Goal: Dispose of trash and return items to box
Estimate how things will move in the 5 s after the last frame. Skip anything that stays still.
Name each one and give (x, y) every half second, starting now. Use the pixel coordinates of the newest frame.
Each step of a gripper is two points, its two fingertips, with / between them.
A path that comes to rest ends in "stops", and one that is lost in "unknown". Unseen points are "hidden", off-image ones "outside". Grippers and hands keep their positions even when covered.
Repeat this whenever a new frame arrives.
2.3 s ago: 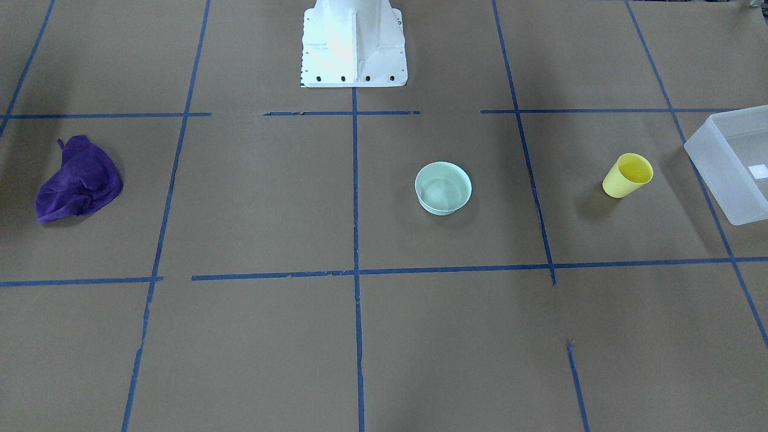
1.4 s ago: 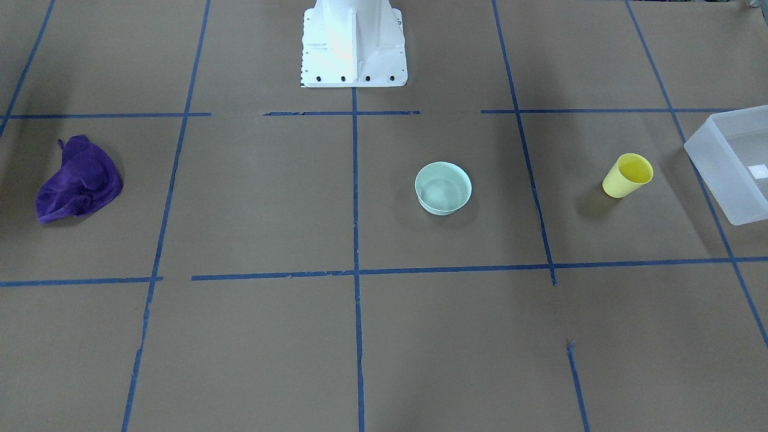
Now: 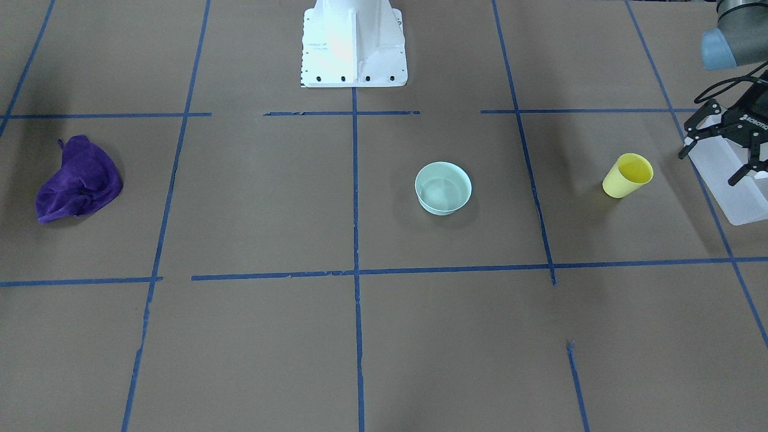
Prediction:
yellow cup: (628, 175) (628, 175) (627, 175) (628, 172) (690, 155) (754, 142) (764, 147) (764, 151) (747, 148) (738, 150) (742, 156)
robot's left gripper: (730, 184)/(683, 160) (675, 180)/(639, 169) (658, 176)/(641, 172) (647, 171)/(646, 171) (680, 146)/(679, 145) outside outside outside outside/(767, 153) (758, 153)/(751, 149) outside/(744, 145)

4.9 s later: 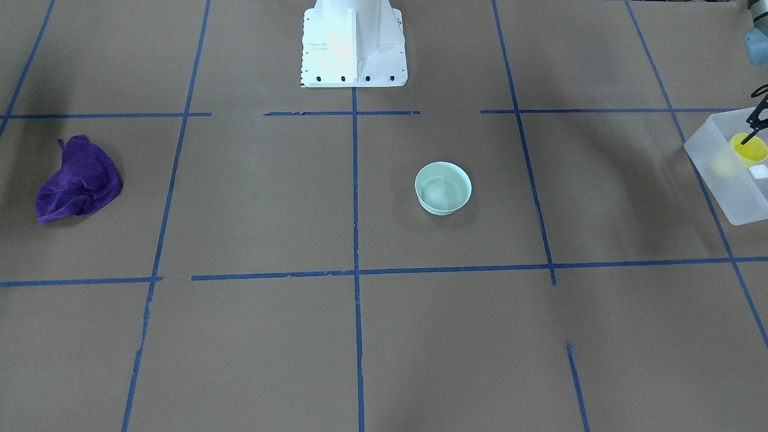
robot's left gripper: outside/(744, 144) outside/(760, 159) outside outside outside outside outside outside outside (738, 195)/(683, 176) (592, 178)/(557, 173)
robot's right gripper: outside outside (35, 165)/outside (106, 175)/(62, 182) (90, 176)/(74, 179) (58, 176)/(55, 177) outside outside outside outside outside

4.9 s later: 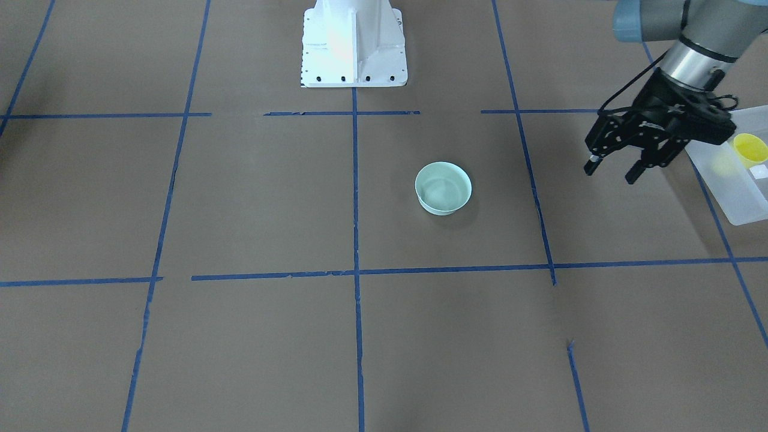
mint green bowl: (443, 188) (443, 188) (444, 183) (445, 177) (472, 171) (598, 160) (683, 154) hidden hidden hidden hidden
robot's left gripper: (629, 182)/(588, 173) (503, 168)/(477, 168) (470, 175)/(450, 178) (462, 180)/(456, 180) (481, 171)/(480, 171) (606, 178)/(604, 177) (763, 155)/(761, 155) outside outside outside outside

